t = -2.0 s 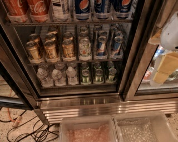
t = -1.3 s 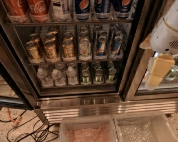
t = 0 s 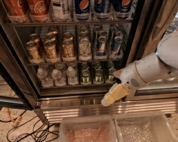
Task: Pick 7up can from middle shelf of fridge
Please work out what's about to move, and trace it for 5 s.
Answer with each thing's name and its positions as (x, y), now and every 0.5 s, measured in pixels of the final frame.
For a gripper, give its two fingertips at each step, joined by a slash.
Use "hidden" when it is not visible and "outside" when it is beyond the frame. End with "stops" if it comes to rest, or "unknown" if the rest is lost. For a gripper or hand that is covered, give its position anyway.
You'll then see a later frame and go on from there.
robot gripper with yellow fingers: (103, 104)/(113, 73) (93, 101)/(106, 72) (88, 99)/(103, 72) (85, 97)/(102, 71) (81, 93)/(101, 69) (76, 90)/(99, 66) (74, 88)/(98, 65) (72, 87)/(97, 64) (69, 84)/(95, 64) (67, 80)/(94, 62) (66, 77)/(95, 61)

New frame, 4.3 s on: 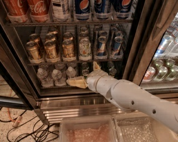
robot gripper with yellow fingers: (67, 82)/(94, 62) (66, 78)/(95, 61) (65, 75)/(95, 60) (65, 72)/(95, 59) (64, 71)/(93, 59) (66, 68)/(92, 58) (70, 64)/(92, 57) (74, 60)/(92, 54) (75, 57)/(93, 53) (75, 53)/(92, 50) (75, 50)/(92, 47)

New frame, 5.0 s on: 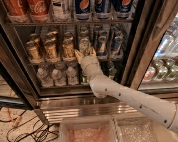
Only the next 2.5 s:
7up can: (85, 49) (85, 49) (85, 49) (84, 46) (82, 41) (83, 43)
robot gripper with yellow fingers: (75, 50)/(92, 47) (76, 49)/(92, 47) (77, 49)/(91, 46) (77, 46)/(91, 44) (74, 42)/(89, 39) (75, 45)/(90, 41)

